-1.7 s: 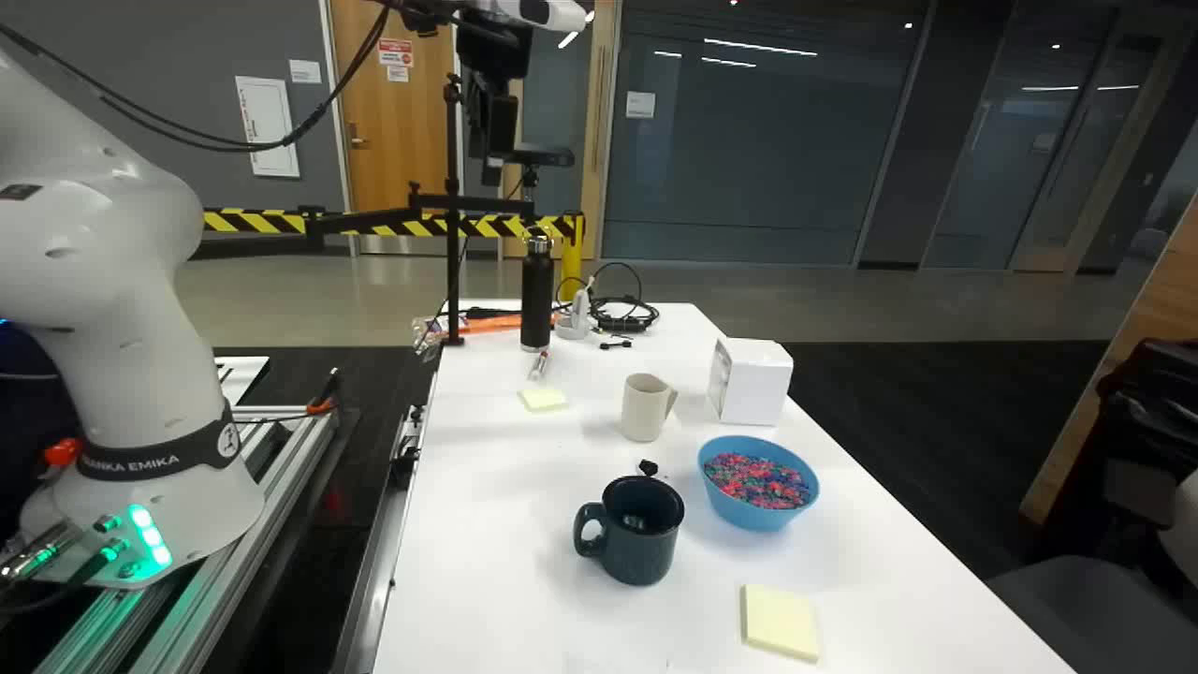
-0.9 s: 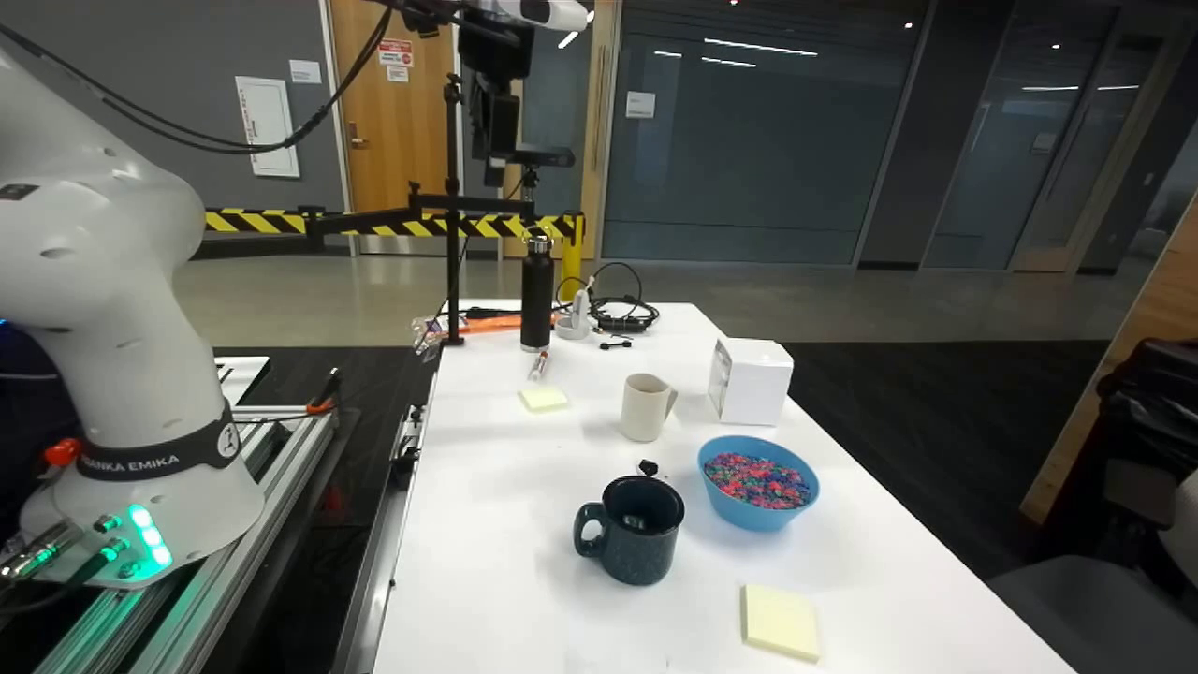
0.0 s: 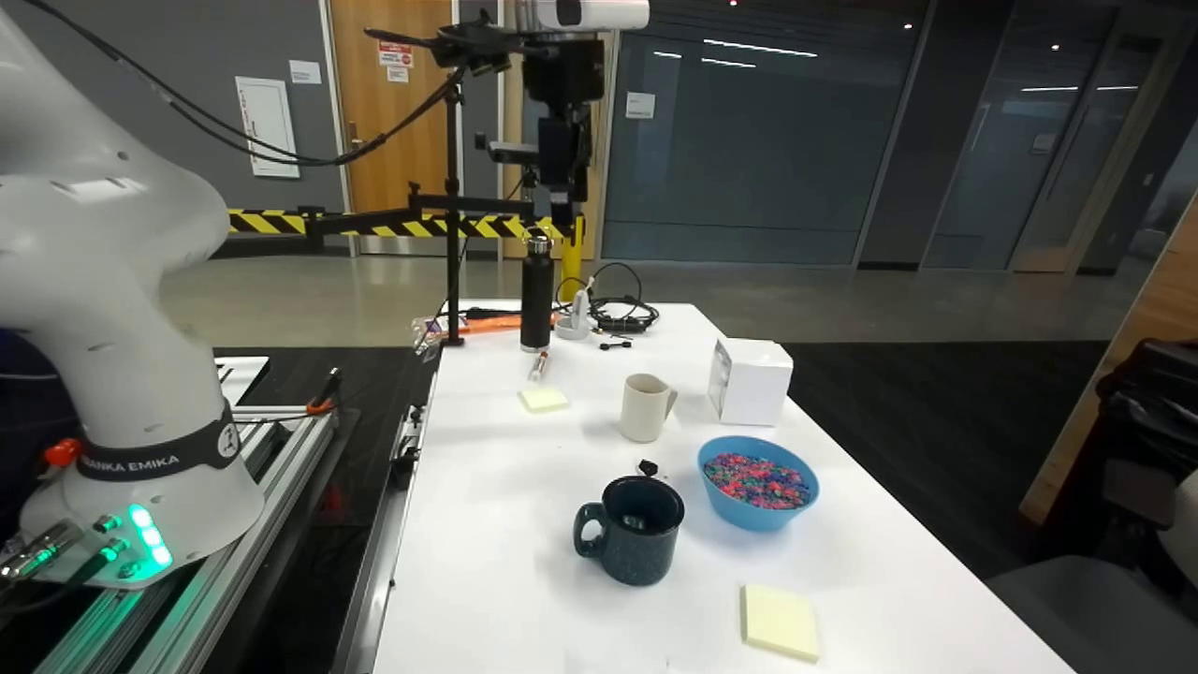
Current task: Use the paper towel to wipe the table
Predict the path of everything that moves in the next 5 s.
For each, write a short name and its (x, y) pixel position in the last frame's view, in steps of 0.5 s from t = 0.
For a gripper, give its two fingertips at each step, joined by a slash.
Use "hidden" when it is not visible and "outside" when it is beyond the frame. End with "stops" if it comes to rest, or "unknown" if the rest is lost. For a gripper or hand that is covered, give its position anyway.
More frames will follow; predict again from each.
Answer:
gripper: (565, 225)/(580, 204) (564, 252)/(595, 230) (574, 297)/(626, 268) (577, 324)/(635, 293) (576, 326)/(636, 298) (576, 439)/(656, 413) (559, 509)/(642, 485) (553, 570)/(641, 537) (571, 606)/(663, 566) (591, 608)/(680, 563) (611, 612)/(657, 543)

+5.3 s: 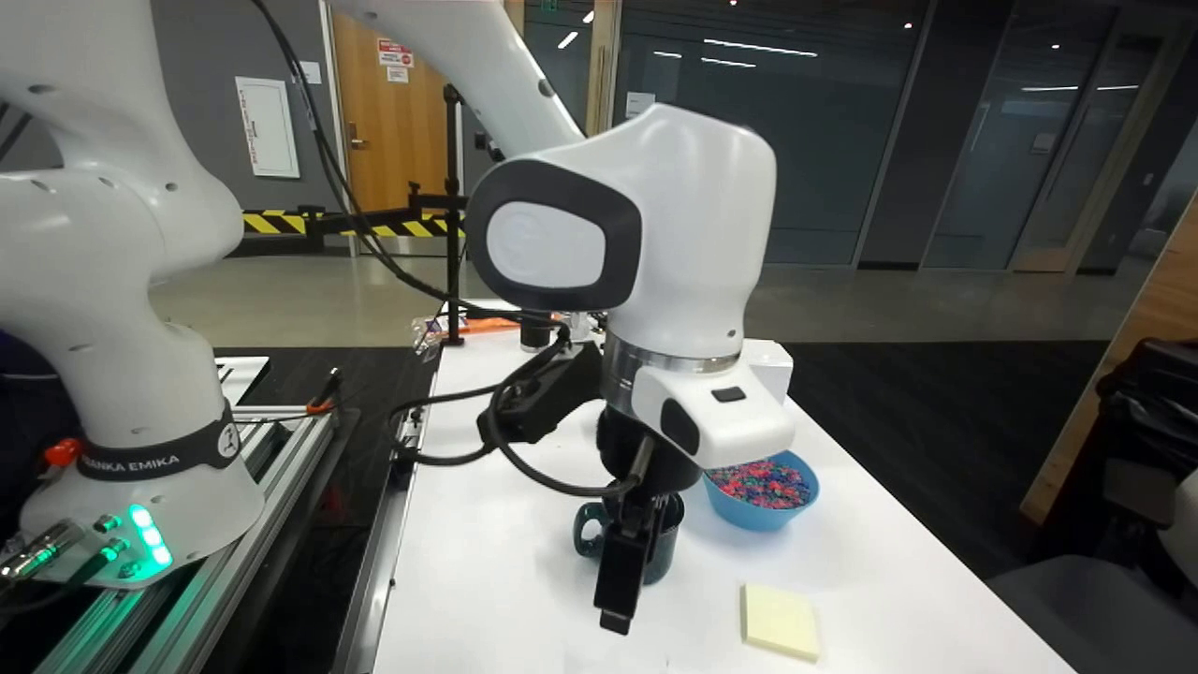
gripper: (615, 628)/(639, 549) (619, 657)/(618, 569) outside/(643, 607) outside/(659, 623) outside/(650, 635) outside/(659, 635) outside outside outside outside outside

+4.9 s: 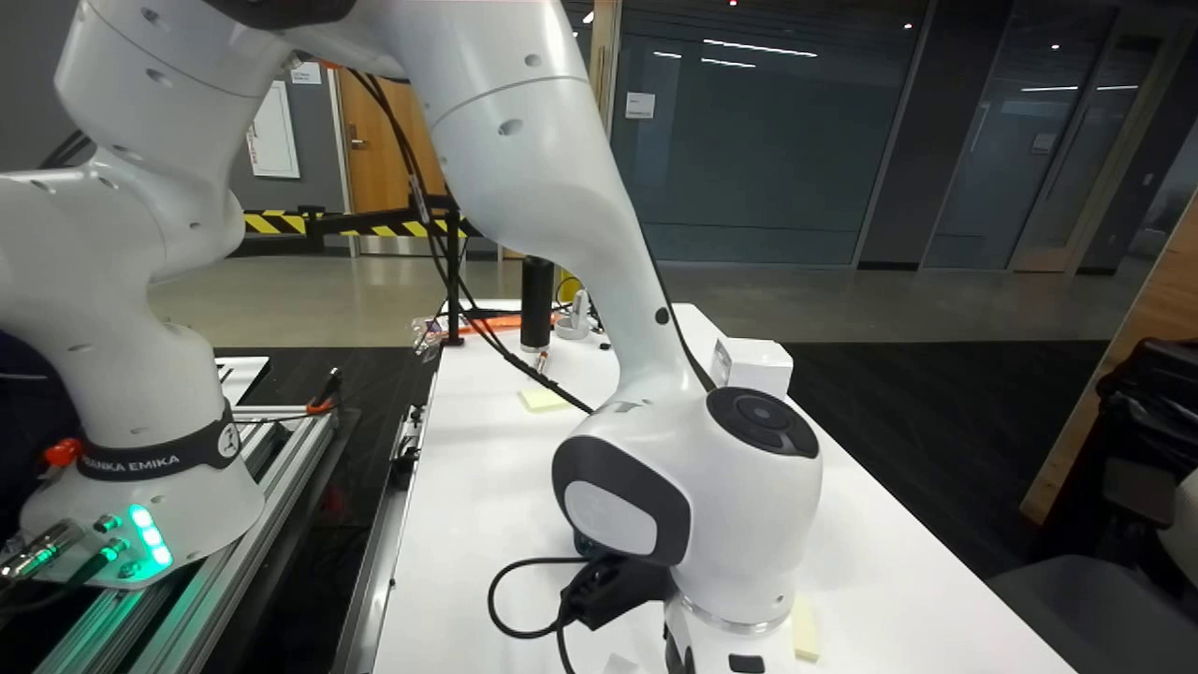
white paper towel: (635, 668) (645, 666) (653, 661) (649, 658) (622, 648) (584, 635) (556, 627) (549, 629) hidden hidden hidden
gripper: outside outside outside outside outside (596, 661)/(596, 660) (575, 649)/(575, 647) (563, 647)/(563, 645) outside outside outside

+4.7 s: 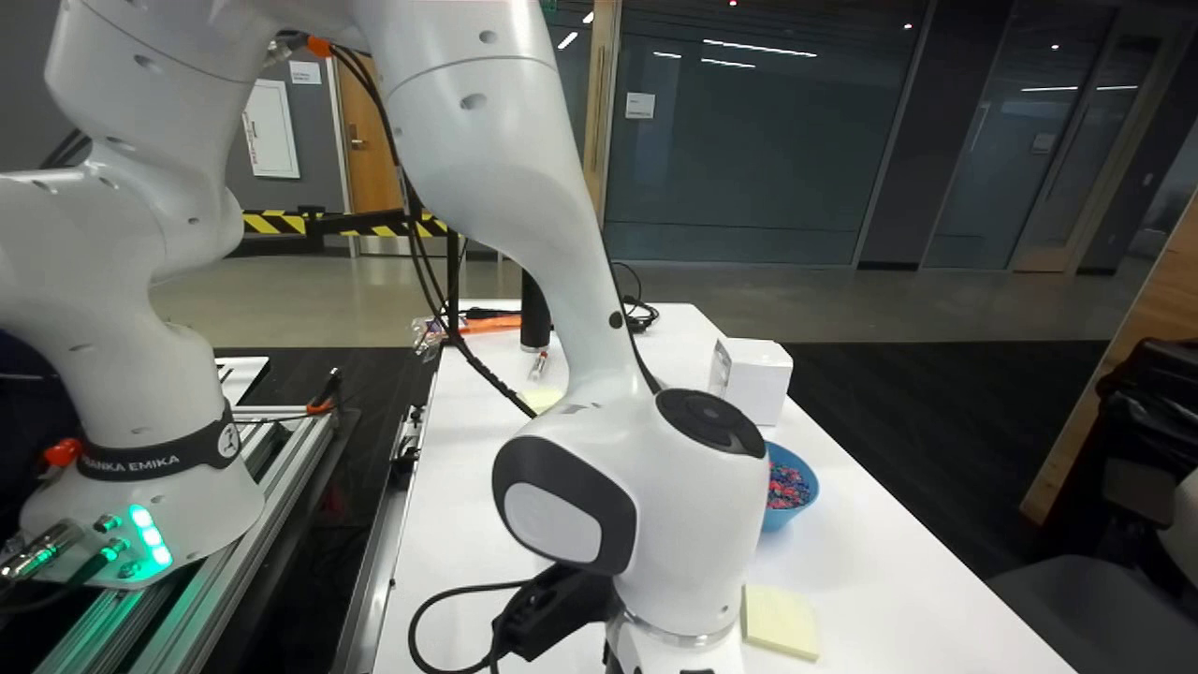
white paper towel: hidden hidden (635, 661) (615, 642) (581, 641) (532, 665) hidden hidden (642, 658) (621, 640) (578, 642)
gripper: outside outside outside (633, 668)/(634, 667) (597, 664)/(597, 662) outside outside outside outside (641, 669)/(641, 668) (591, 662)/(591, 661)

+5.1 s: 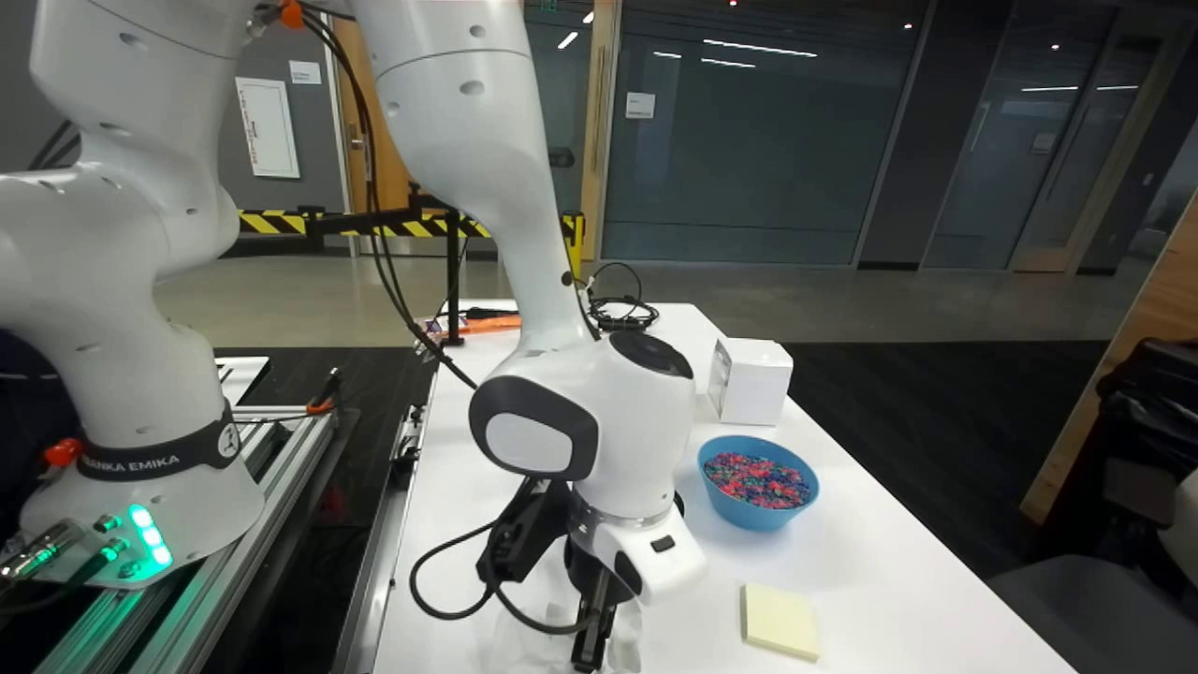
white paper towel: (567, 644) (545, 660) (550, 671) (582, 670) (598, 667) (615, 664) (631, 661) stops
gripper: (585, 669)/(586, 668) outside outside outside outside outside/(663, 653) outside/(684, 602) (667, 608)/(680, 538) (678, 561)/(678, 500) (675, 524)/(668, 470) (671, 504)/(661, 453)

